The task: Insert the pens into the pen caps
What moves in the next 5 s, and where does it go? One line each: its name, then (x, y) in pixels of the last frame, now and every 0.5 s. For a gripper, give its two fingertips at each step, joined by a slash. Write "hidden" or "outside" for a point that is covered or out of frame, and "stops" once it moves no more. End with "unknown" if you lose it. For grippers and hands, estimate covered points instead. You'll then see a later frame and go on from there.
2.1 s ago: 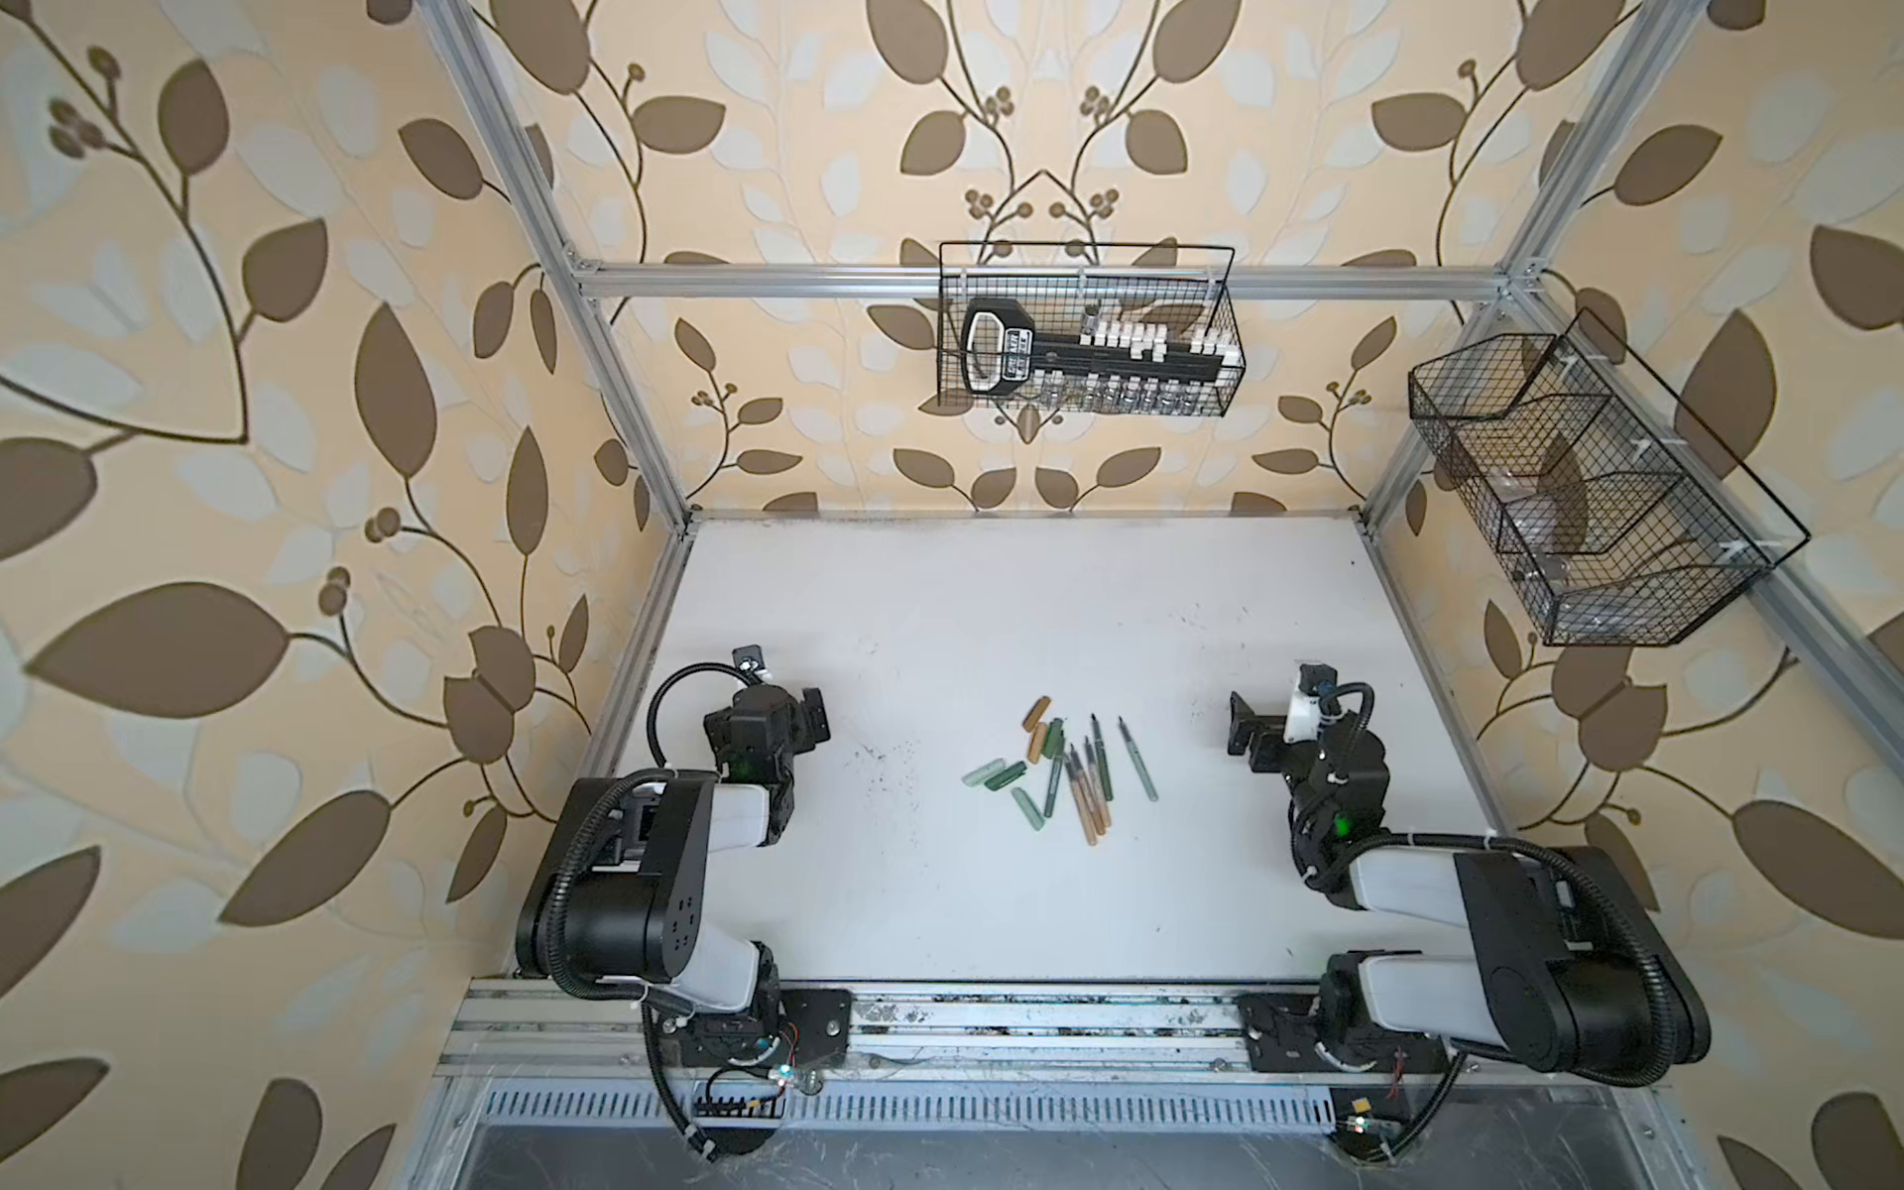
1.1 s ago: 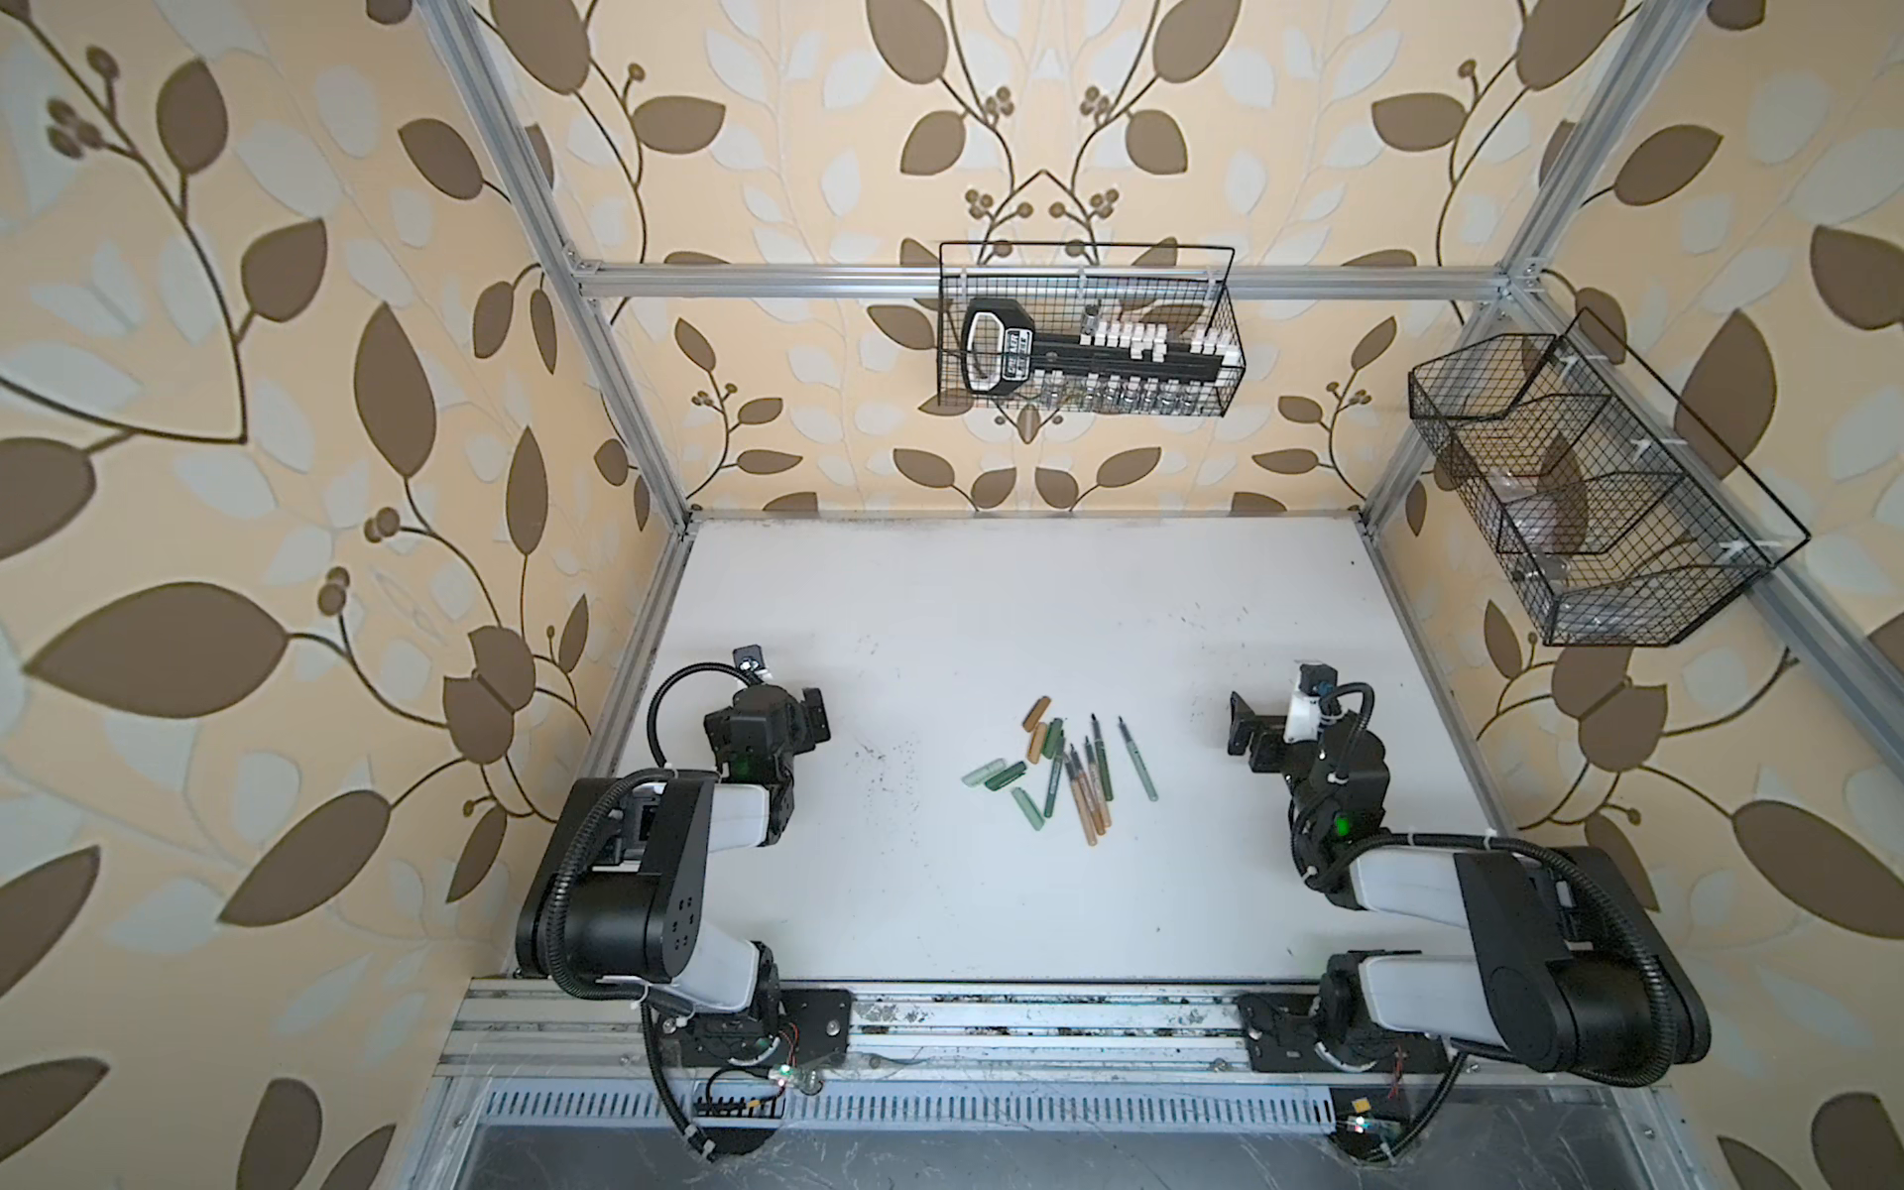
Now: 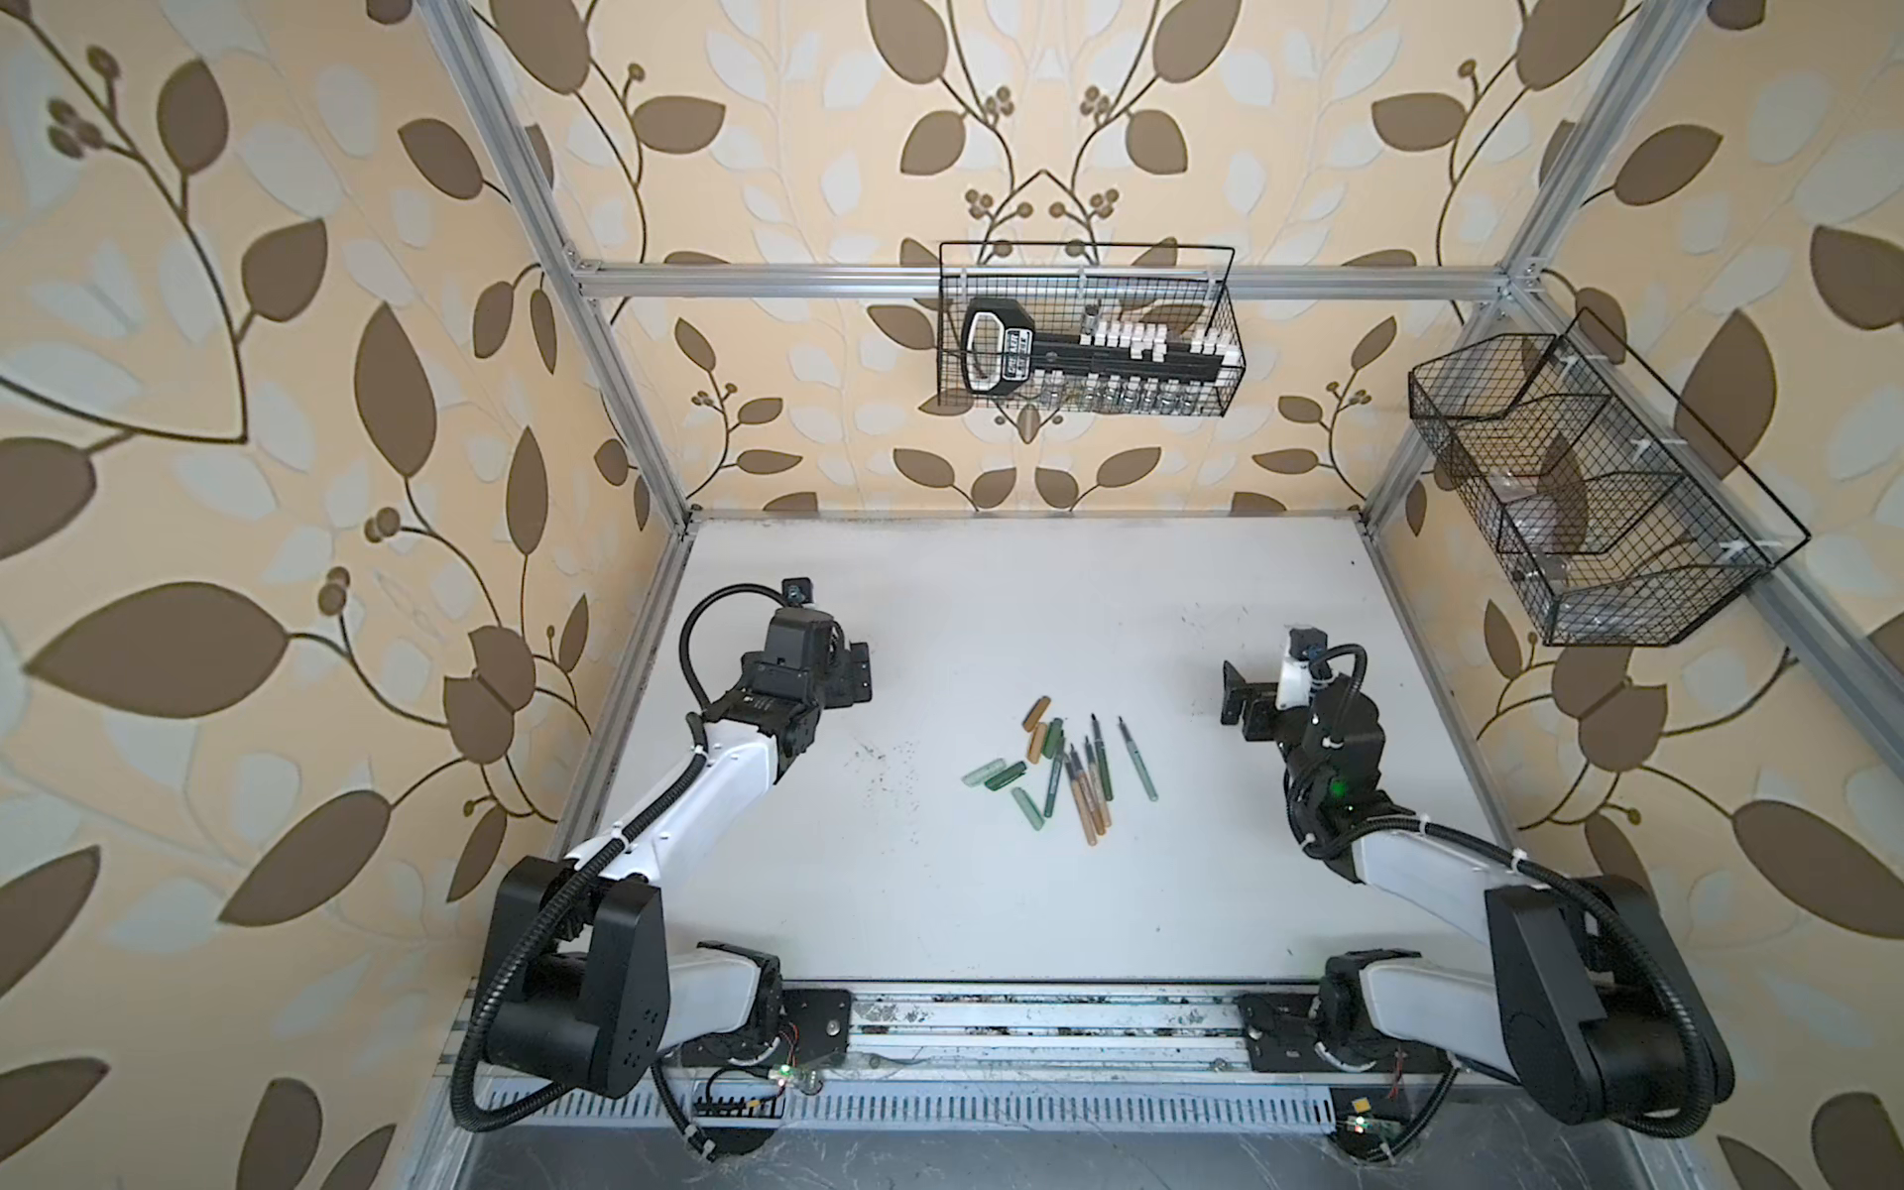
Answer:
light green pen: (1136, 756) (1136, 756) (1136, 756) (1136, 756) (1142, 756) (1145, 756) (1125, 705) (1050, 613) (1028, 600) (968, 614) (880, 630)
robot's left gripper: (776, 665)/(852, 658) (796, 688)/(876, 678) (800, 700)/(880, 687) (805, 698)/(884, 683) (808, 689)/(887, 673) (830, 661)/(907, 647) (921, 649)/(989, 646) (992, 638)/(1042, 640) (1021, 626)/(1043, 628) (1031, 634)/(1037, 634) (866, 645)/(874, 642)
robot's right gripper: (1226, 667)/(1302, 663) (1147, 683)/(1217, 669) (1132, 766)/(1175, 755) (1130, 769)/(1163, 760) (1130, 753)/(1152, 747) (1132, 743)/(1140, 741) (1113, 687)/(1118, 686) (1049, 592)/(1050, 593) (1020, 587)/(1020, 587) (1019, 599)/(1020, 600) (1011, 668)/(1035, 669)

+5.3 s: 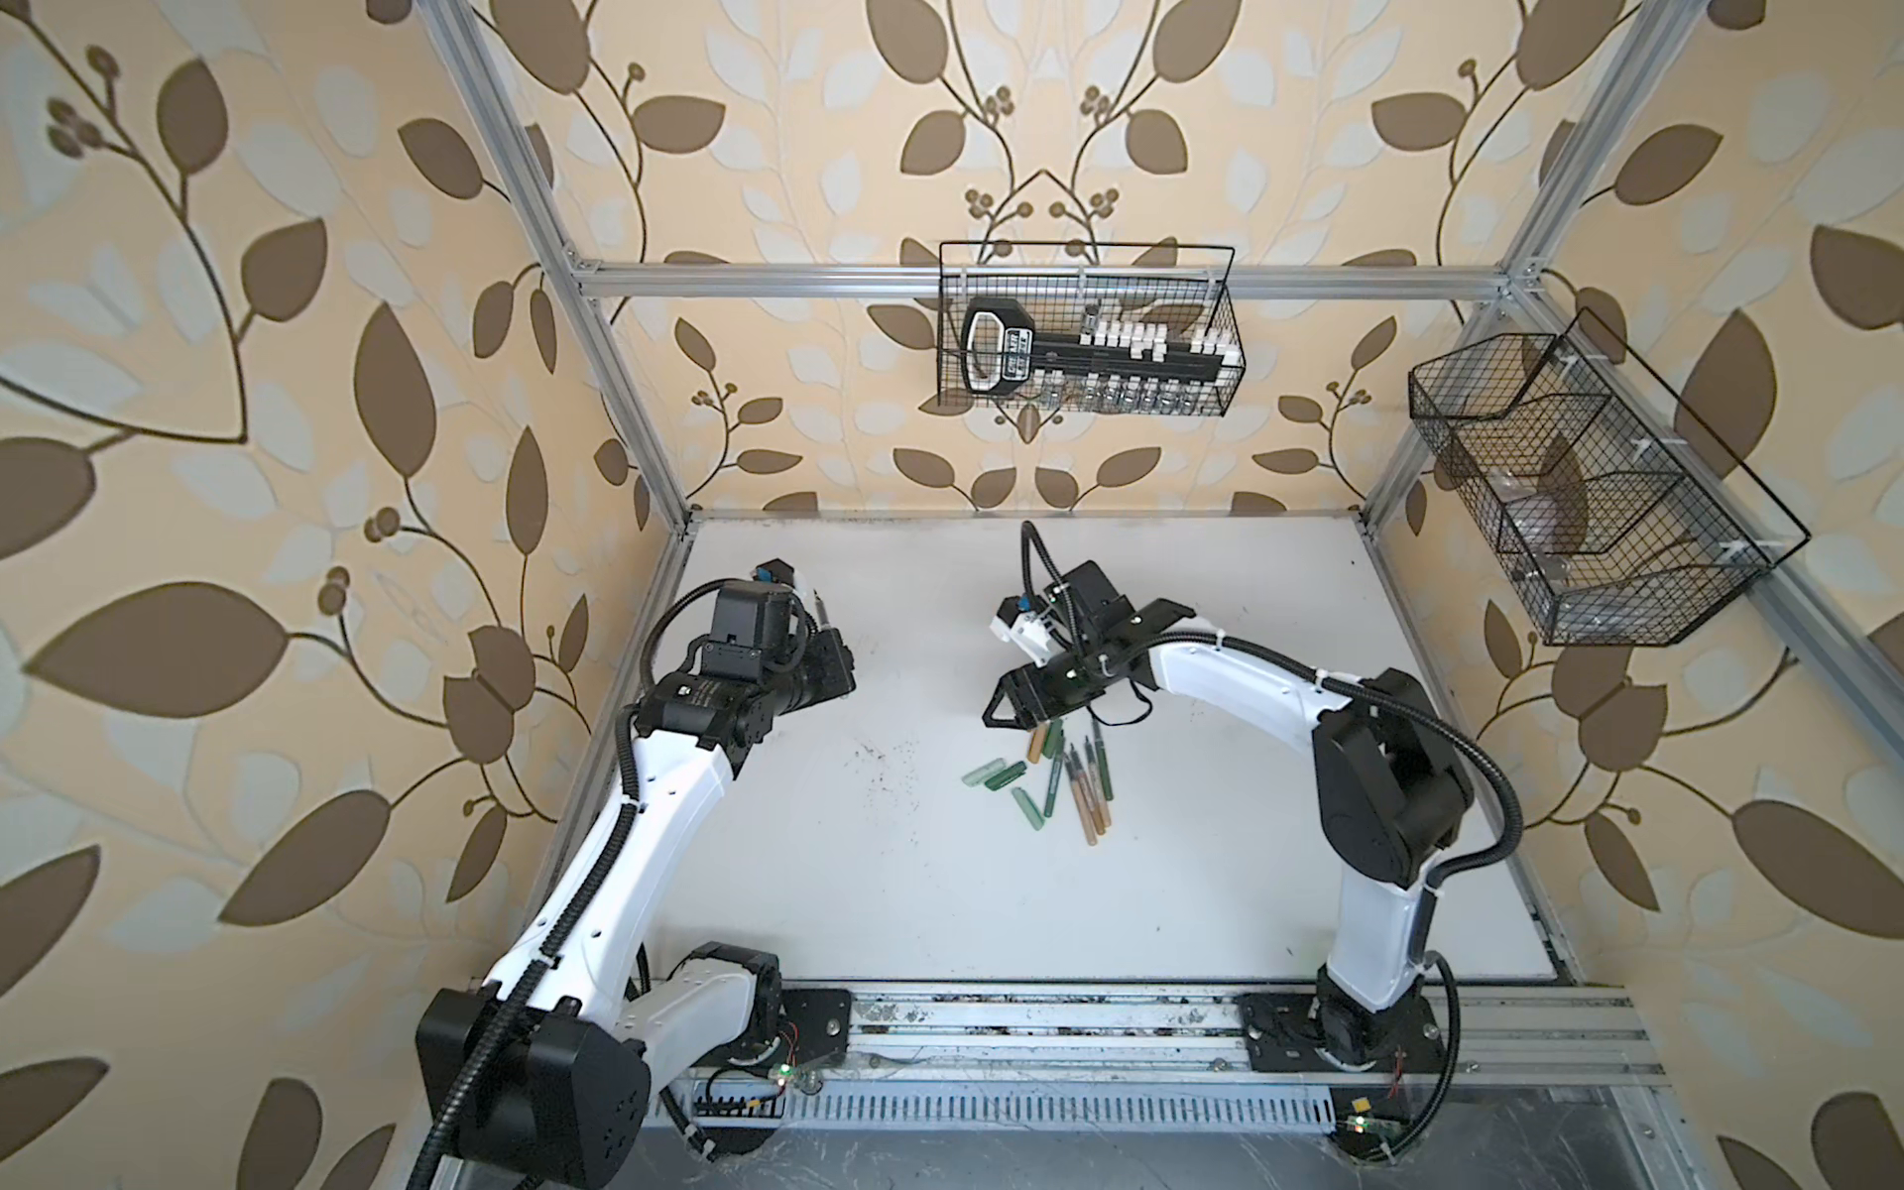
light green pen: (827, 640) (808, 654) (789, 669) (771, 684) (811, 677) (891, 682) (1001, 697) (1037, 703) stops
light green pen cap: (982, 771) (982, 771) (982, 771) (982, 771) (995, 733) (1031, 691) (1074, 659) (1074, 637) stops
robot's left gripper: (839, 661)/(848, 658) (791, 681)/(800, 678) (775, 688)/(784, 685) (772, 690)/(782, 687) (794, 684)/(804, 681) (892, 685)/(899, 683) (1018, 711)/(1024, 712) (1054, 723)/(1059, 724) stops
robot's right gripper: (985, 721)/(1017, 708) (975, 771)/(994, 742) (967, 788)/(979, 763) (978, 777)/(983, 765) (977, 755)/(981, 747) (1028, 666)/(1034, 663) (1070, 639)/(1074, 641) (1080, 616)/(1083, 618) (1077, 598)/(1080, 600) (1066, 607)/(1069, 609) (1063, 606)/(1066, 608)

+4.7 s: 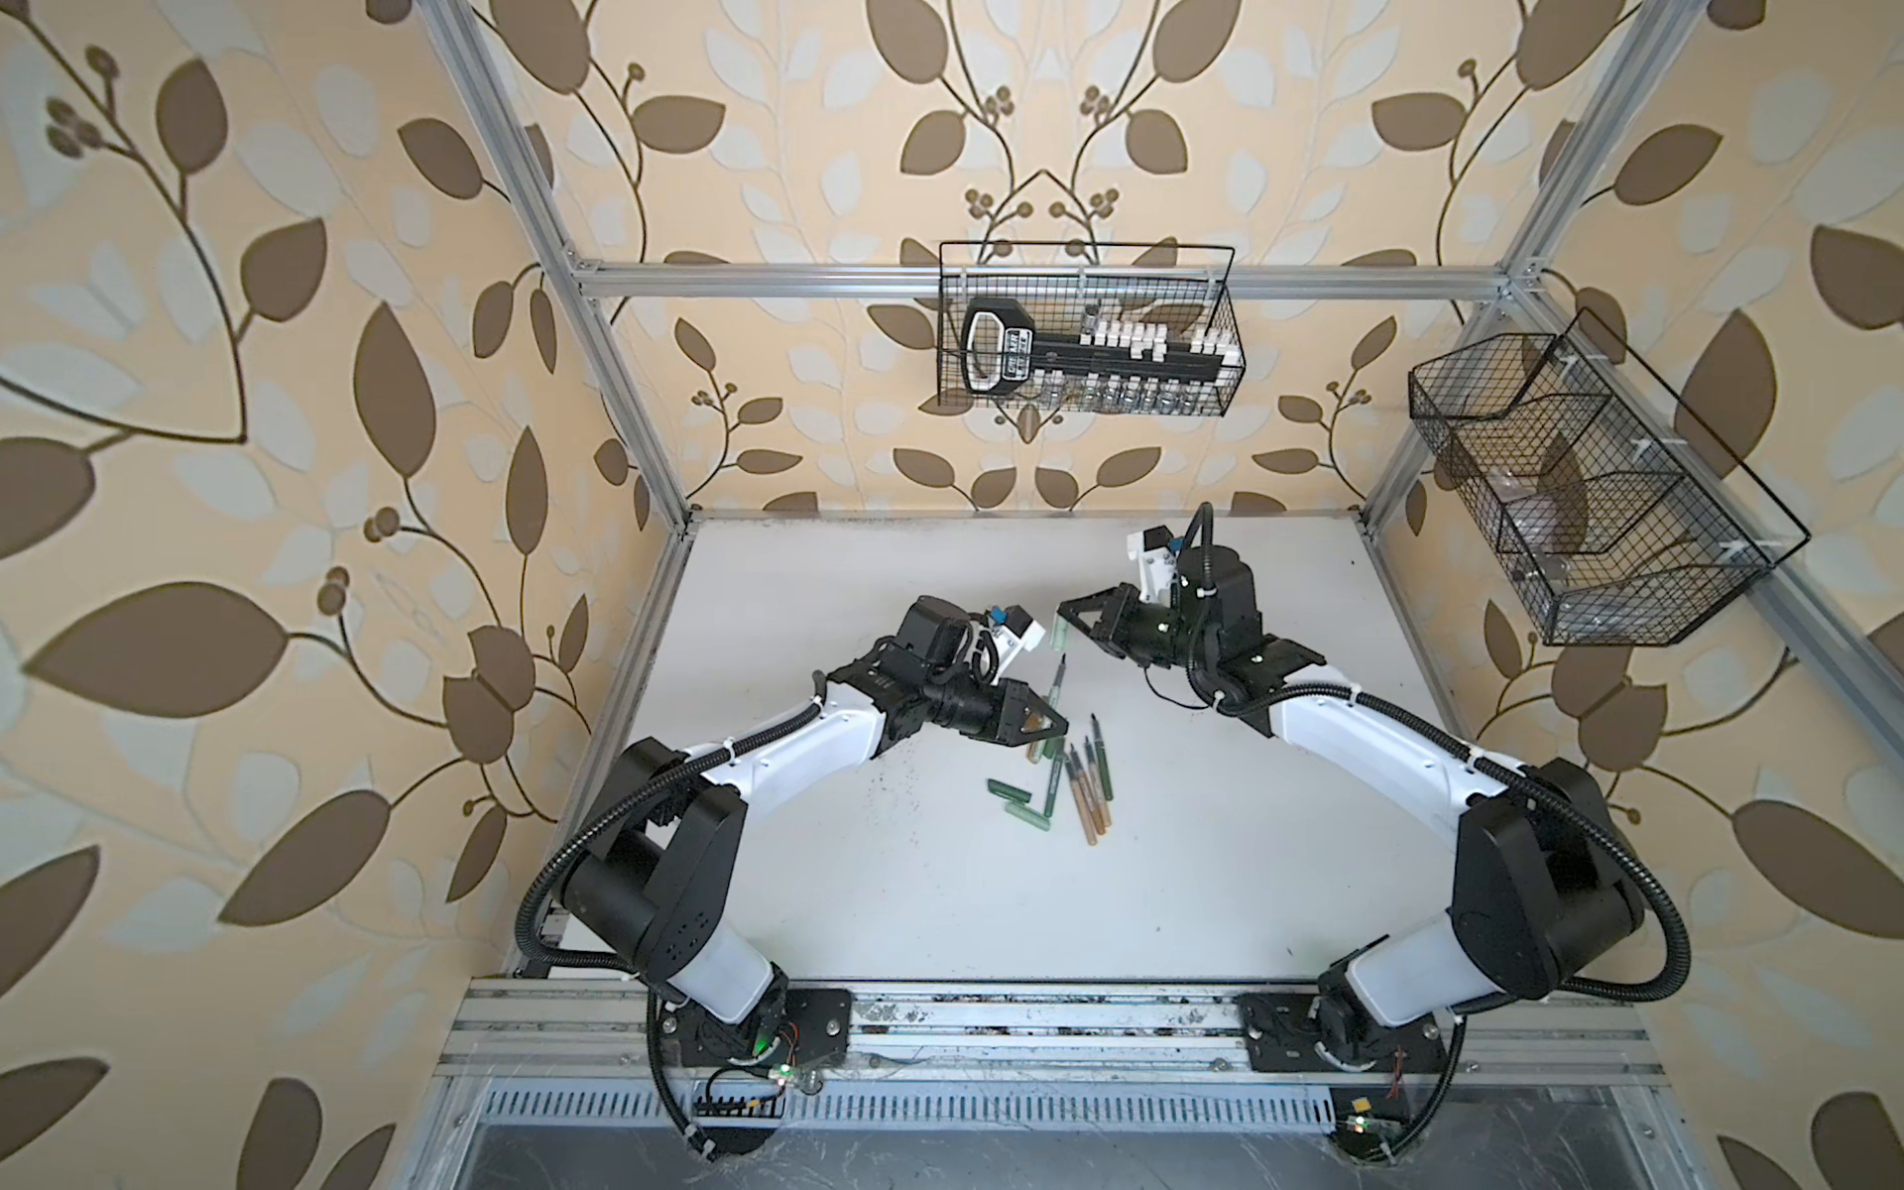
light green pen: (1047, 705) (1047, 705) (1046, 704) (1045, 703) (1043, 698) (1035, 684) (1020, 675) (1002, 676) (998, 675) (993, 642) (996, 634)
light green pen cap: (1062, 631) (1062, 631) (1058, 633) (1053, 635) (1048, 637) (1039, 635) (1025, 634) (1006, 635) (1003, 633) (997, 597) (1001, 585)
robot's left gripper: (1061, 727)/(1066, 728) (1061, 729)/(1066, 729) (1059, 728)/(1064, 729) (1050, 719)/(1055, 719) (1048, 716)/(1053, 716) (1042, 691)/(1047, 691) (1034, 683)/(1039, 683) (1013, 692)/(1018, 691) (1004, 686)/(1009, 687) (997, 625)/(1002, 626) (1013, 658)/(1017, 659)
robot's right gripper: (1063, 609)/(1066, 611) (1063, 605)/(1066, 607) (1063, 608)/(1066, 610) (1060, 611)/(1063, 613) (1051, 615)/(1054, 616) (1039, 614)/(1041, 615) (1031, 610)/(1034, 612) (1004, 619)/(1007, 619) (1002, 620)/(1005, 621) (1022, 644)/(1038, 650) (1017, 610)/(1031, 617)

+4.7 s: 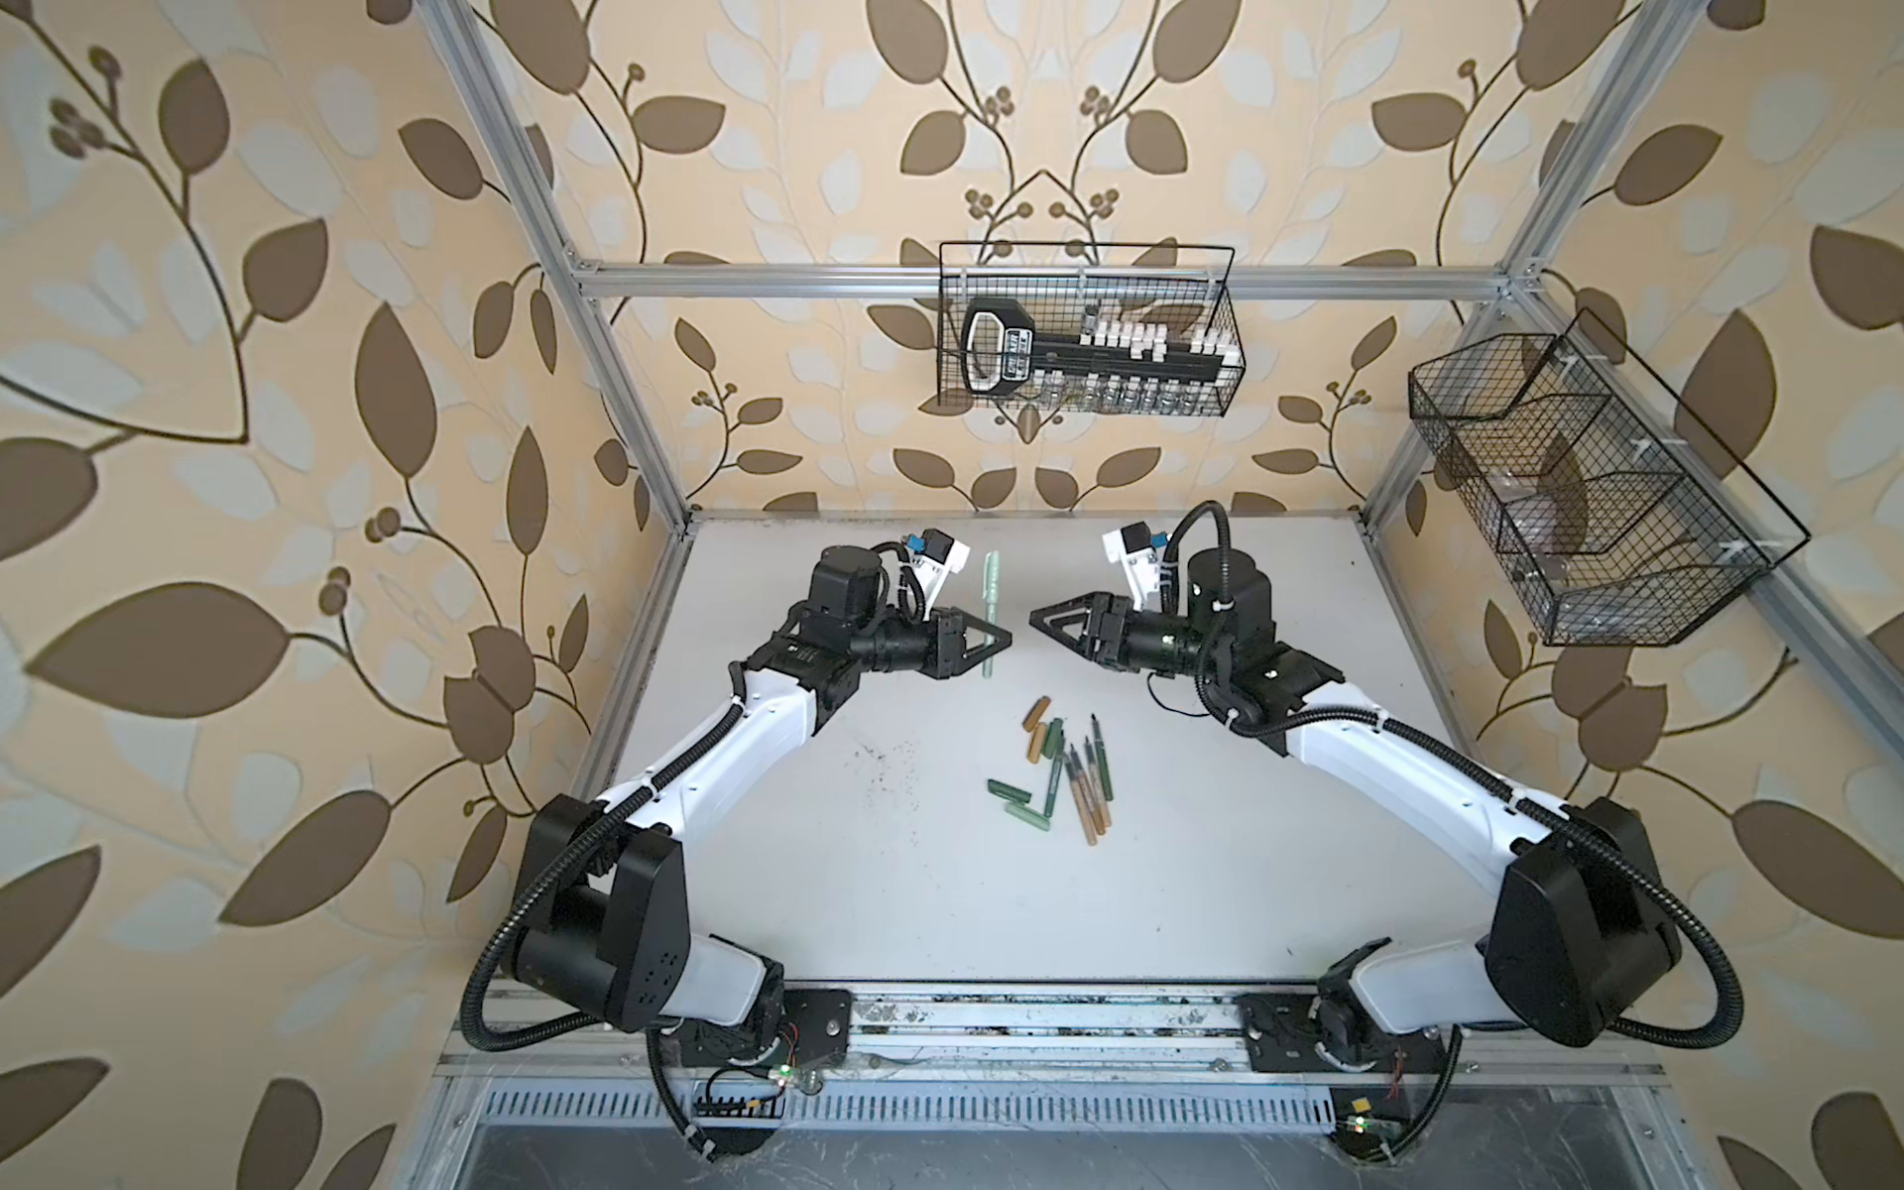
light green pen: (988, 622) (1001, 642) (1010, 652) (1017, 641) (1077, 639) (1199, 680) (1233, 700) (1242, 712) stops
light green pen cap: (991, 574) (1007, 593) (1019, 602) (1024, 590) (1086, 603) (1198, 645) hidden hidden hidden hidden hidden
robot's left gripper: (1002, 635)/(1007, 636) (1018, 664)/(1021, 665) (1023, 674)/(1026, 675) (1035, 655)/(1038, 655) (1015, 657)/(1048, 656) (973, 694)/(1023, 689) (931, 700)/(992, 691) (900, 710)/(966, 694) (877, 728)/(944, 702) stops
robot's right gripper: (1031, 619)/(1048, 627) (1013, 614)/(1026, 621) (1014, 609)/(1017, 610) (1020, 594)/(1022, 595) (1076, 582)/(1079, 583) (1199, 639)/(1204, 640) (1235, 679)/(1253, 680) (1185, 679)/(1226, 675) (1068, 776)/(1101, 761) (1092, 757)/(1118, 753) (1093, 743)/(1111, 741)

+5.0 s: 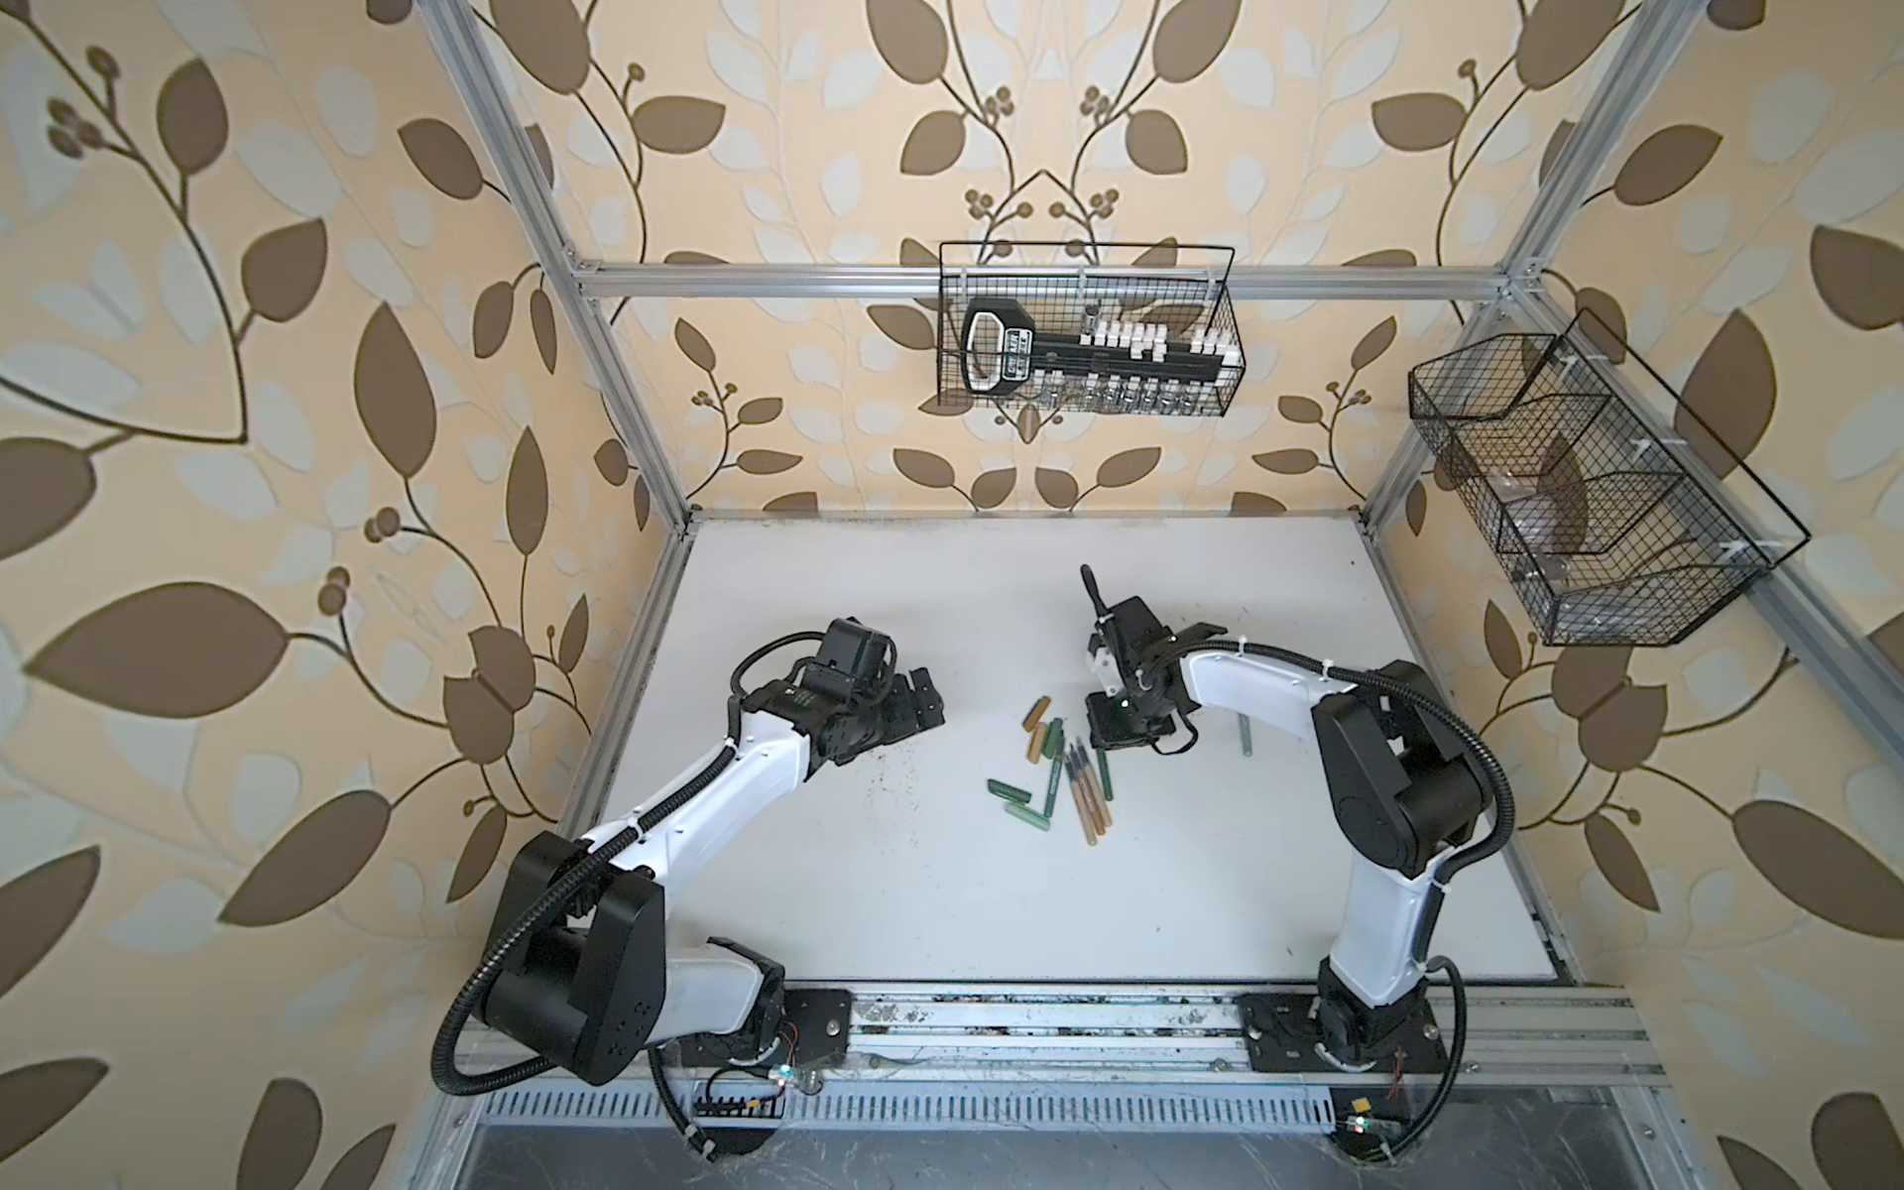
dark green pen: (1101, 756) (1113, 756) (1116, 756) (1078, 681) (1047, 631) (1022, 625) (1007, 651) (1010, 687) (1014, 707) stops
robot's left gripper: (873, 730)/(939, 703) (875, 730)/(941, 703) (920, 722)/(986, 704) (1017, 671)/(1070, 668) (1054, 644)/(1071, 644) (1050, 638)/(1055, 638) (1024, 677)/(1030, 676) (1031, 701)/(1038, 701) (1033, 735)/(1038, 736) (1044, 732)/(1049, 733) (1048, 731)/(1053, 732)
robot's right gripper: (1093, 743)/(1111, 741) (1102, 735)/(1115, 733) (1099, 732)/(1104, 731) (1060, 638)/(1063, 637) (1046, 588)/(1047, 589) (1023, 590)/(1024, 591) (1075, 599)/(1091, 606) (1089, 668)/(1111, 670) (1041, 682)/(1058, 681) (1038, 655)/(1052, 661) (1021, 646)/(1024, 647)

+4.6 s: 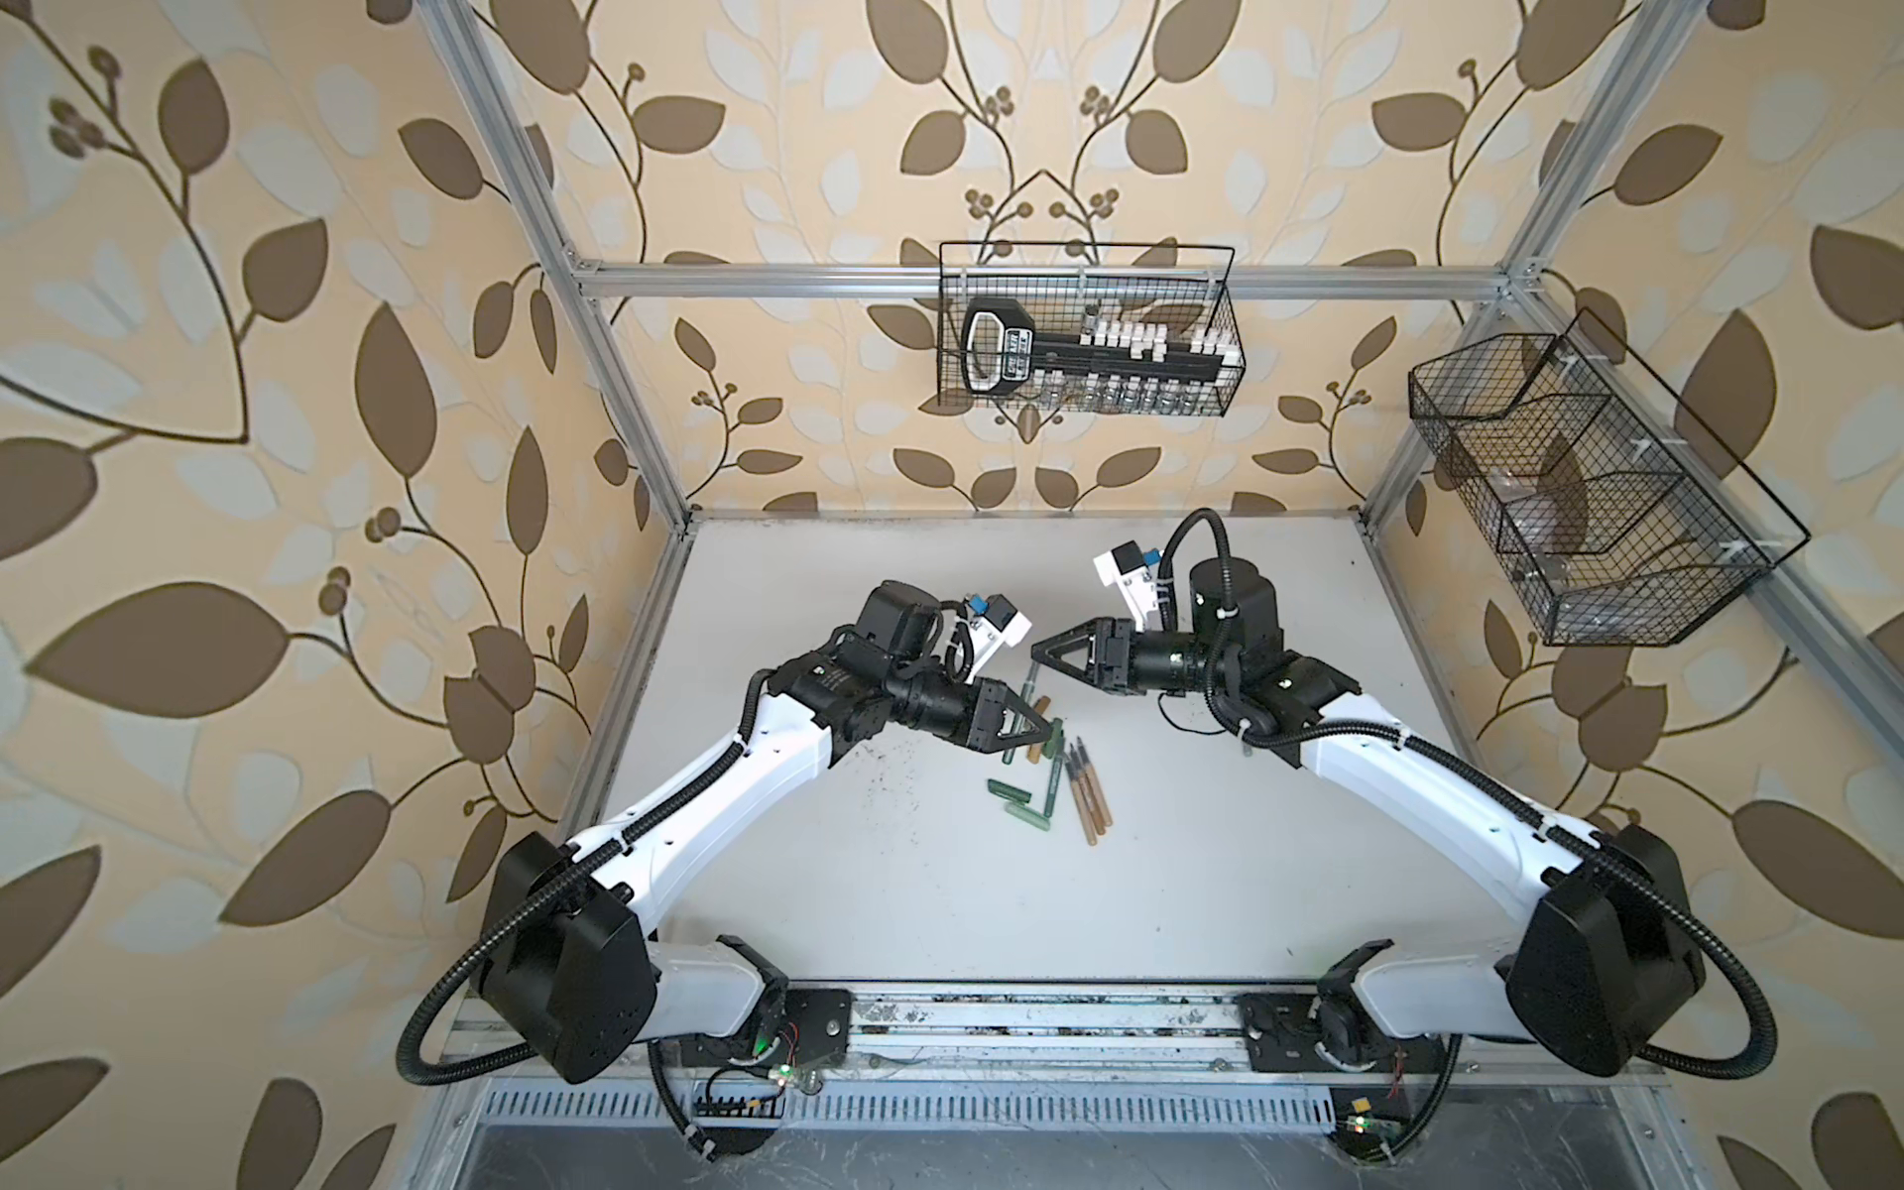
dark green pen: (1020, 708) (1026, 708) (1032, 708) (1038, 708) (974, 707) (910, 705) (907, 705) (904, 699) (907, 693) stops
robot's left gripper: (1045, 731)/(1050, 732) (1049, 729)/(1054, 730) (1045, 712)/(1058, 714) (1046, 707)/(1050, 708) (944, 695)/(950, 693) (914, 711)/(921, 709) (910, 709)/(917, 706) (906, 704)/(913, 702) (911, 700)/(917, 698) stops
robot's right gripper: (1034, 652)/(1047, 658) (1021, 644)/(1024, 645) (1038, 645)/(1039, 647) (1039, 638)/(1041, 639) (1033, 703)/(1060, 706) (987, 781)/(1018, 765) (999, 806)/(1028, 787) (999, 799)/(1019, 786) (1007, 786)/(1016, 780) (1004, 778)/(1020, 769) (1018, 780)/(1030, 774)

